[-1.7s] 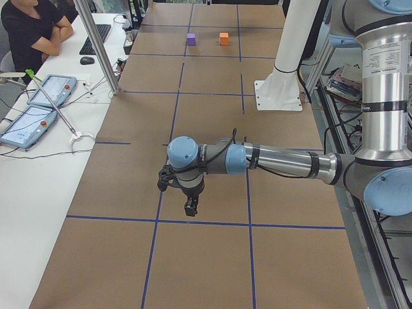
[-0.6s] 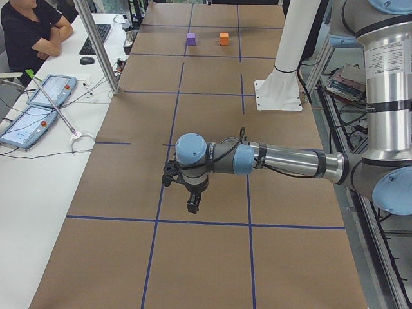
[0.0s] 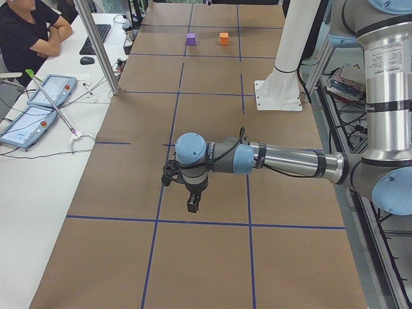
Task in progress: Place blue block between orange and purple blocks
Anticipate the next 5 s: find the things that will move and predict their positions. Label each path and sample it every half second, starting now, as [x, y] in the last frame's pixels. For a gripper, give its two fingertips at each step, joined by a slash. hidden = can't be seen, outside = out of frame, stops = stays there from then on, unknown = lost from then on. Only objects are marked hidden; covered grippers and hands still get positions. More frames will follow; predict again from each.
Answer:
light blue block: hidden hidden hidden hidden [200, 161] [199, 137] [199, 113] [198, 94] [199, 89] [199, 89] hidden
robot's left gripper: [196, 209]/[202, 187] [196, 207]/[201, 185] [195, 186]/[198, 167] [195, 169]/[197, 153] [199, 168]/[201, 153] [199, 163]/[201, 151] [196, 118]/[198, 110] [200, 95]/[201, 88] [200, 94]/[201, 87] [196, 90]/[199, 80] [191, 94]/[194, 82]
robot's right gripper: [210, 6]/[210, 2] [210, 6]/[210, 1] [210, 6]/[210, 1] [210, 6]/[210, 2] [210, 6]/[210, 1] [210, 6]/[210, 1] [210, 6]/[210, 2] [210, 6]/[209, 2] [210, 6]/[209, 2] [209, 8]/[208, 4] [202, 22]/[202, 18]

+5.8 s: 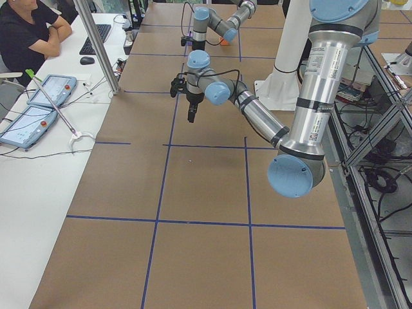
robot's left gripper: [191, 121]/[195, 107] [192, 124]/[195, 109] [192, 124]/[196, 109] [192, 122]/[196, 108] [192, 122]/[196, 107] [193, 124]/[197, 110] [194, 126]/[198, 111] [195, 125]/[198, 111] [195, 125]/[198, 111] [195, 126]/[198, 111] [196, 131]/[200, 117]
robot's right gripper: [196, 69]/[197, 64] [196, 86]/[197, 79] [198, 91]/[199, 83] [198, 92]/[199, 85] [196, 71]/[197, 66] [204, 45]/[205, 41] [207, 38]/[207, 34] [207, 40]/[208, 35] [208, 40]/[208, 36] [208, 42]/[208, 38] [208, 39]/[208, 33]

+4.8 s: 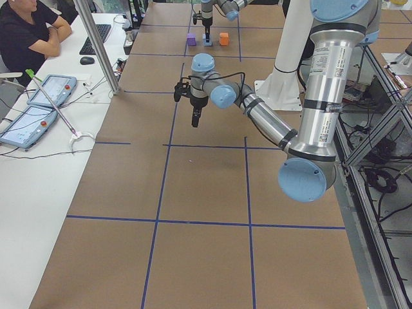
robot's left gripper: [195, 127]/[198, 113] [195, 141]/[201, 127] [184, 170]/[194, 154] [178, 203]/[189, 184] [188, 214]/[195, 191] [189, 212]/[195, 190] [188, 211]/[195, 188] [191, 211]/[198, 189] stops
robot's right gripper: [208, 42]/[208, 37] [207, 29]/[207, 23] [208, 6]/[207, 1] outside stops

